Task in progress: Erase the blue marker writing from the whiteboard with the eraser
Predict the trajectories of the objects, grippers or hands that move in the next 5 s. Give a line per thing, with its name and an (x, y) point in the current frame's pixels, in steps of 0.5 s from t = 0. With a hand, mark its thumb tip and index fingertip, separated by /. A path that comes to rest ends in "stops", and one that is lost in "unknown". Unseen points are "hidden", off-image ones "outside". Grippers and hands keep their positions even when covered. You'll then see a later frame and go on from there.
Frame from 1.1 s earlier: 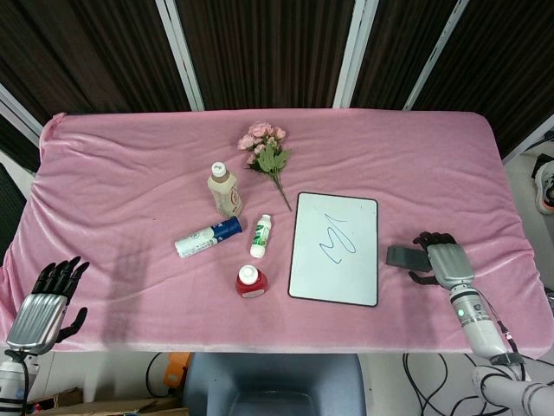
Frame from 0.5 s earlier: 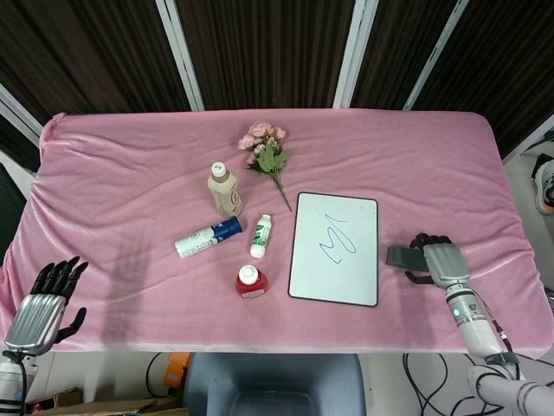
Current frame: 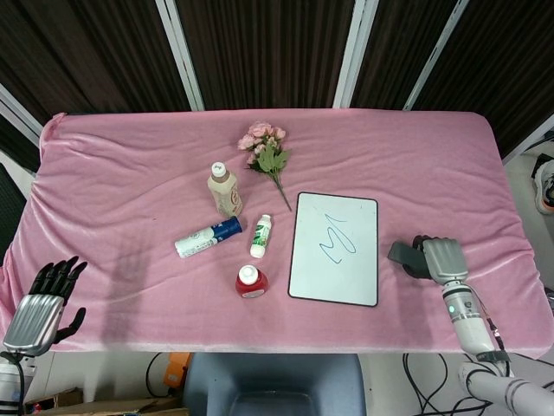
dark gray eraser: (410, 258) (381, 246) (342, 243) (329, 252) (324, 253) (338, 227) (348, 217) (355, 231) (361, 249) (381, 255) (407, 257)
right robot hand: (403, 265)/(414, 247) (373, 254)/(383, 235) (336, 250)/(344, 231) (322, 260)/(329, 239) (318, 262)/(324, 241) (330, 235)/(338, 216) (341, 225)/(349, 206) (348, 240)/(355, 220) (354, 258)/(360, 237) (375, 264)/(381, 242) (400, 267)/(403, 245)

